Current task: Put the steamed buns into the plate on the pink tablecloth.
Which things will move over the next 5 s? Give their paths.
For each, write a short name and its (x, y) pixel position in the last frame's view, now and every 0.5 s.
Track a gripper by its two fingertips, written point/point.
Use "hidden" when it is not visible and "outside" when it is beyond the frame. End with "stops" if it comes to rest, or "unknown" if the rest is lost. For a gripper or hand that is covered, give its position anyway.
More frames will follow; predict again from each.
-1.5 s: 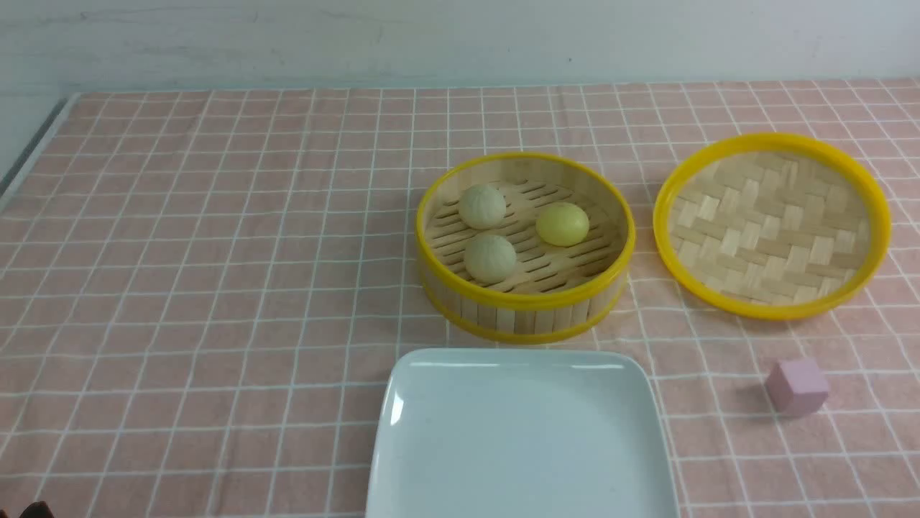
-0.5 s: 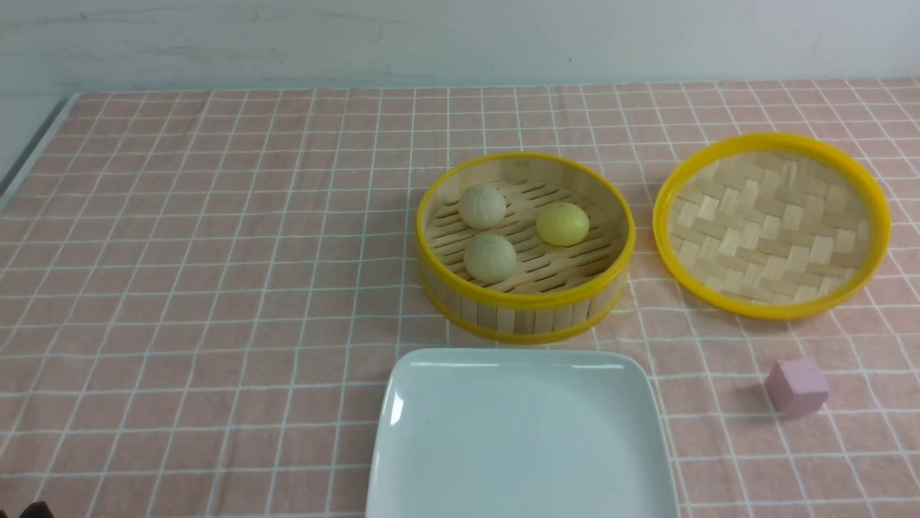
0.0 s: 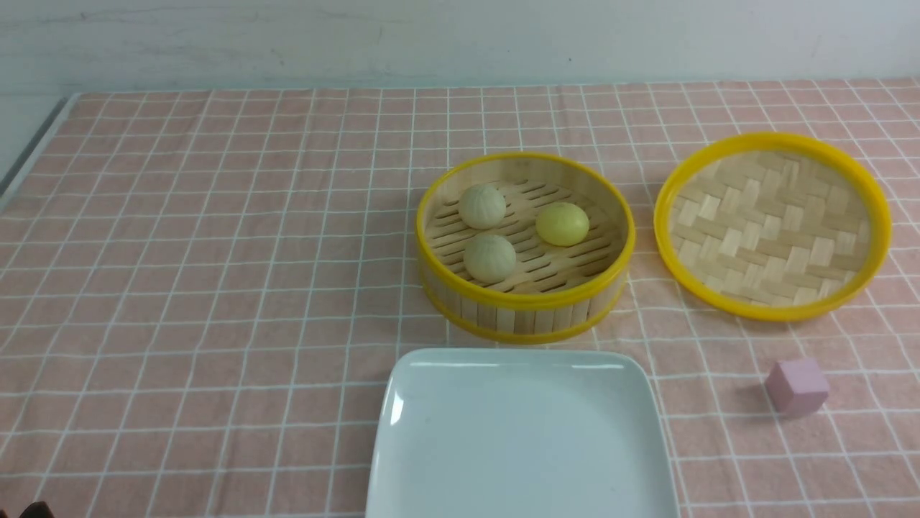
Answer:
yellow steamed bun: (562, 224) (562, 224) (562, 224) (562, 224) (562, 224) (562, 224) (562, 224) (562, 224) (566, 230) (624, 184) (613, 429)
robot's left gripper: outside outside outside/(13, 485) (40, 470)/(24, 445) outside outside (147, 487)/(148, 486) (148, 485)/(151, 483) (141, 486)/(147, 484) (125, 489)/(133, 487) (124, 483)/(135, 479)
robot's right gripper: outside outside outside outside outside outside (699, 437)/(701, 437) (558, 216)/(589, 205) (553, 230)/(565, 225) (623, 174)/(625, 173) (613, 428)/(617, 423)

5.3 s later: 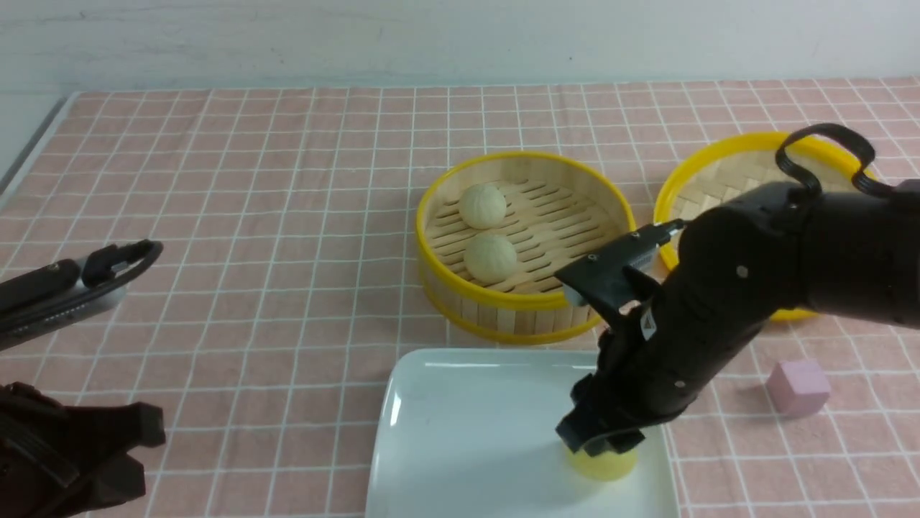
white steamed bun: (490, 258) (490, 258) (490, 258) (490, 258) (489, 246) (468, 220) (485, 326) (503, 418) (500, 426) stops
white steamed bun: (482, 206) (482, 206) (482, 206) hidden hidden (482, 206) hidden hidden hidden (482, 206) (492, 189)
robot's left gripper: (124, 483)/(135, 479) (125, 464)/(136, 460) (303, 336)/(334, 328) (483, 242)/(529, 247) (482, 255)/(498, 258) (459, 118)/(462, 118) (497, 380)/(503, 382) (489, 365)/(541, 375) (475, 199)/(476, 199) (466, 196)/(503, 191) (499, 206)/(502, 206)
robot's right gripper: (579, 443)/(611, 420) (760, 351)/(761, 350) outside outside outside outside outside outside stops

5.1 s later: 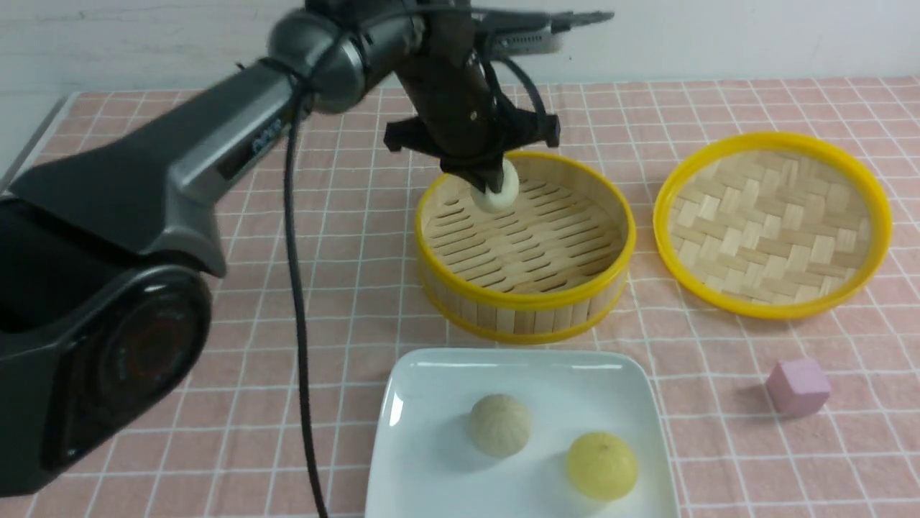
white steamed bun: (494, 184) (447, 365) (450, 451) (451, 476) stops
robot's left gripper: (494, 186)/(497, 186) (436, 277)/(441, 278) (449, 464)/(454, 466) (437, 437)/(475, 455) (440, 363)/(485, 386) (426, 350)/(470, 375) (424, 352)/(466, 377) (421, 355)/(465, 377) (430, 346)/(437, 349) (299, 262)/(299, 262) (185, 368)/(185, 368)
robot's right gripper: outside outside outside outside outside (885, 395)/(886, 394) (885, 395)/(886, 393) outside outside outside outside

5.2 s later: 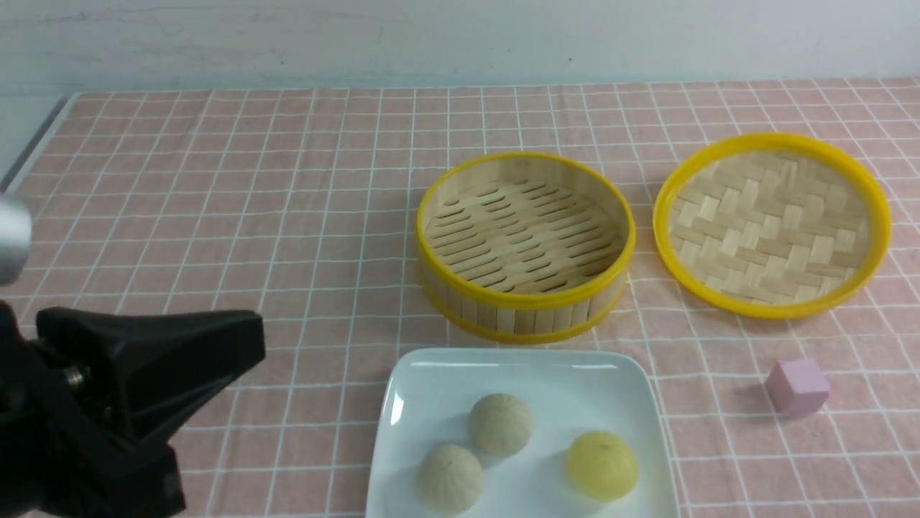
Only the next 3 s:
robot's left gripper: (254, 332)/(255, 332) (266, 394)/(269, 395) (161, 418)/(165, 420) outside outside stops

